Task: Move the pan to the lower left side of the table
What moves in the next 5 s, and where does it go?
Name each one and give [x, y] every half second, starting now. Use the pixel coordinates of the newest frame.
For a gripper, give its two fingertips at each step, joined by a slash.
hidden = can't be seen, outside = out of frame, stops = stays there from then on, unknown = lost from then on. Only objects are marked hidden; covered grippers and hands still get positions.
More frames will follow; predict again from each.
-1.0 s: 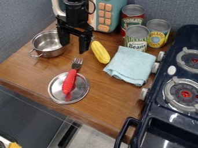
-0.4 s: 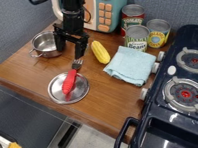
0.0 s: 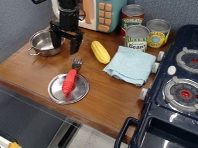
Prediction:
small steel pan: [47, 43] [45, 41] [44, 41] [44, 41] [44, 41] [45, 42] [46, 44] [42, 43] [38, 43] [35, 45] [34, 52]
black robot gripper: [57, 47]/[73, 54] [56, 45]/[72, 52] [54, 42]/[69, 49] [49, 36]/[65, 43] [48, 41]/[64, 49] [53, 48]/[63, 53] [56, 50]/[60, 53] [54, 48]/[58, 51] [53, 47]/[57, 49] [51, 47]/[56, 48] [50, 53]/[55, 53]

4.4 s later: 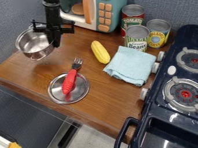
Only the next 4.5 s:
small steel pan: [35, 44] [34, 50] [33, 57] [33, 64] stops
black robot gripper: [51, 45]/[56, 47] [50, 51]/[55, 52] [49, 57]/[54, 57] [48, 63]/[53, 62] [48, 64]/[53, 63] [47, 64]/[54, 62] [44, 60]/[54, 58] [40, 52]/[55, 50] [37, 44]/[55, 42] [34, 38]/[56, 36]

